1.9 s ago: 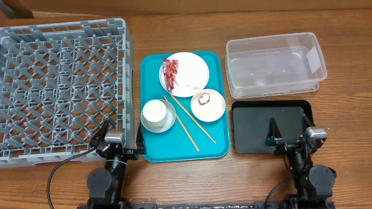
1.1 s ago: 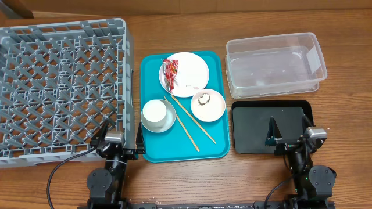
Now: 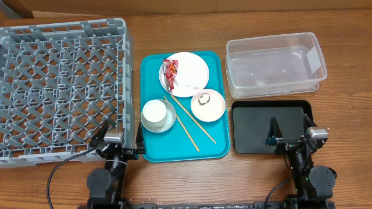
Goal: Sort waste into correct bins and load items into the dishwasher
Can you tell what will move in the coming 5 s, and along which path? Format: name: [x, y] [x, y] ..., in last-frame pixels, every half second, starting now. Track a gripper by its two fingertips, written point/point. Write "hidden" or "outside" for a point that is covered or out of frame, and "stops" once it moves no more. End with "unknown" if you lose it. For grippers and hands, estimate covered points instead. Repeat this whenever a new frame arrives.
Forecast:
crumpled white napkin: [189, 78] [189, 78] [189, 78] [189, 78] [188, 78] [187, 78] [194, 74] [235, 52] [255, 61] hidden [258, 74]
robot's left gripper: [109, 122]/[139, 124] [108, 126]/[138, 126] [107, 124]/[138, 121] [97, 130]/[126, 120] [89, 129]/[116, 116] stops
robot's right gripper: [273, 117]/[303, 115] [276, 114]/[304, 115] [271, 92]/[300, 96] [250, 80]/[277, 81] [185, 66]/[210, 53] [176, 86]/[194, 75] [187, 86]/[188, 86] [231, 45]/[232, 45] [245, 53]/[260, 56] [197, 57]/[213, 56] [167, 75]/[183, 70]

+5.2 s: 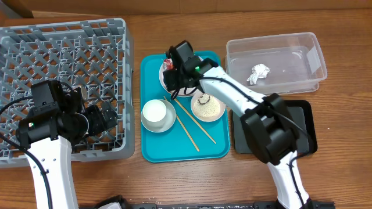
red snack wrapper: [170, 73] [188, 59] [263, 21] [263, 69] [269, 72] [269, 72] [269, 72] [269, 72] hidden hidden hidden
pink bowl: [208, 105] [208, 105] [208, 105] [208, 105] [208, 105] hidden hidden hidden hidden [252, 95] [257, 108]
white rice: [208, 107] [208, 107] [208, 107] [208, 107] [208, 107] hidden hidden hidden hidden [253, 97] [262, 111]
robot's right gripper: [166, 82]/[179, 79] [178, 80]/[178, 80] [255, 48]/[255, 48] [254, 60]/[270, 68] [220, 77]/[237, 76] [187, 114]/[197, 108] [190, 115]/[197, 111] [194, 117]/[195, 116] [192, 102]/[192, 102] [235, 88]/[235, 88] [252, 100]/[252, 100]

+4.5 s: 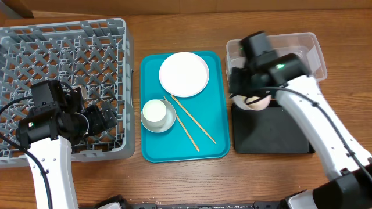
pink bowl: [252, 95] [257, 108] [262, 114] [267, 109] [276, 108] [275, 108] [270, 106] [259, 98] [206, 64] [190, 63] [183, 71]
white rice: [253, 97] [262, 111] [268, 122] [267, 130] stops
robot's right gripper: [235, 88]/[235, 88] [252, 100]/[252, 100] [261, 107]/[261, 107] [272, 99]/[272, 99] [288, 97]/[288, 97] [281, 98]/[281, 99] [274, 101]/[274, 101] [260, 94]/[260, 94] [197, 73]/[197, 73] [172, 84]/[173, 84] [172, 96]/[185, 83]

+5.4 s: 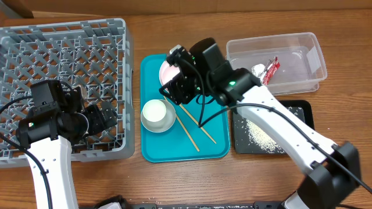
white cup: [155, 113] [155, 113] [162, 112] [182, 85] [188, 77] [183, 77] [177, 78] [126, 90] [76, 124] [80, 125] [80, 125]
robot's left gripper: [89, 128]/[116, 114] [89, 127]/[116, 114] [89, 127]/[116, 114] [110, 105]/[134, 99] [164, 81]/[184, 90] [178, 75]/[190, 90] [182, 78]/[189, 90] [119, 97]/[136, 94] [62, 129]/[78, 117] [80, 98]/[107, 84] [178, 120]/[182, 121]
robot's right gripper: [161, 92]/[173, 82] [162, 107]/[172, 103] [169, 113]/[169, 113] [214, 71]/[214, 71] [199, 76]/[199, 76] [197, 80]/[197, 80] [197, 81]/[197, 81] [250, 82]/[267, 88] [287, 85]/[308, 93] [284, 86]/[310, 96] [283, 86]/[310, 96]

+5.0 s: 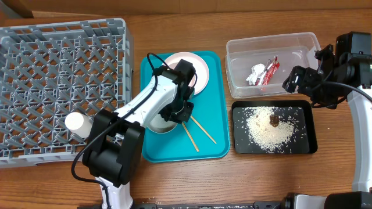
pink bowl: [177, 77] [177, 77] [177, 77] [177, 77] [177, 77] [177, 77] [177, 77] [166, 62] [123, 42] [101, 38] [92, 48]
grey bowl: [161, 117] [129, 85] [97, 55] [91, 66] [85, 74] hidden [82, 81] stops
robot's left gripper: [178, 120]/[182, 121] [131, 72]/[131, 72] [108, 55]/[108, 55] [101, 71]/[101, 71] [76, 77]/[82, 69] [141, 66]/[161, 73] [183, 79]/[196, 86] [188, 81]/[188, 81] [121, 32]/[121, 32] [98, 34]/[98, 34] [87, 48]/[87, 43]

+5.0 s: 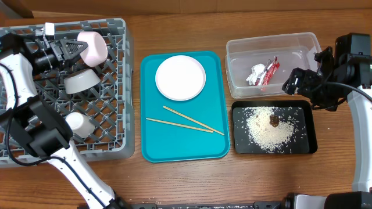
wooden chopstick: [180, 125] [180, 125] [180, 125] [180, 125] [180, 125] [180, 125] [179, 127] [177, 130] [176, 133] [176, 133] [166, 131]
robot's left gripper: [87, 48]/[87, 43] [70, 51]/[75, 41] [83, 53]/[108, 44] [100, 85]/[130, 72] [131, 113]/[159, 92] [164, 132]/[184, 113] [170, 134]/[183, 122] [175, 131]/[178, 128] [174, 132]/[177, 129] [174, 133]/[176, 130] [167, 131]/[167, 131]

